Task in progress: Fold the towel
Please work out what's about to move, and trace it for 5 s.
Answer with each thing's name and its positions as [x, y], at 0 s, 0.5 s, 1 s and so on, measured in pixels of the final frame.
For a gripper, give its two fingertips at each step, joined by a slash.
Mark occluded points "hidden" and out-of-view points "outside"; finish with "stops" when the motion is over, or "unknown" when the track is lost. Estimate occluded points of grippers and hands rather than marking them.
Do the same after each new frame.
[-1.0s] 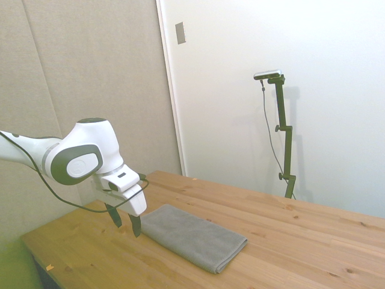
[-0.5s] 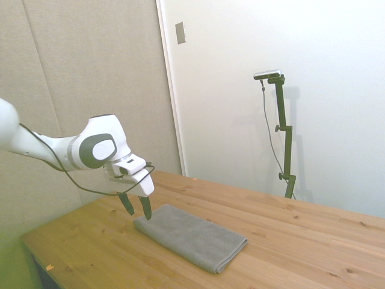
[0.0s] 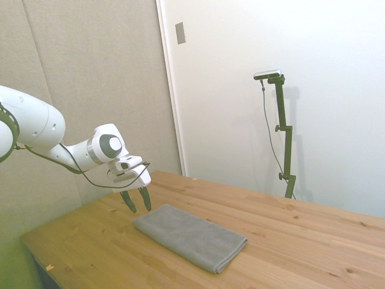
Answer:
gray towel: [190, 237] [190, 237] [190, 237] [191, 236] [191, 236] [191, 235] [191, 231] [194, 226] [205, 232] [215, 243] [217, 245]
gripper: [149, 209]/[135, 210] [152, 207]/[141, 213] [154, 210]/[143, 216] [164, 214]/[154, 220] [163, 215]/[155, 220] [161, 218]/[155, 220] [160, 205]/[159, 205] [178, 191]/[178, 191] [203, 211]/[203, 211] [224, 239]/[224, 239] [222, 231]/[218, 229]

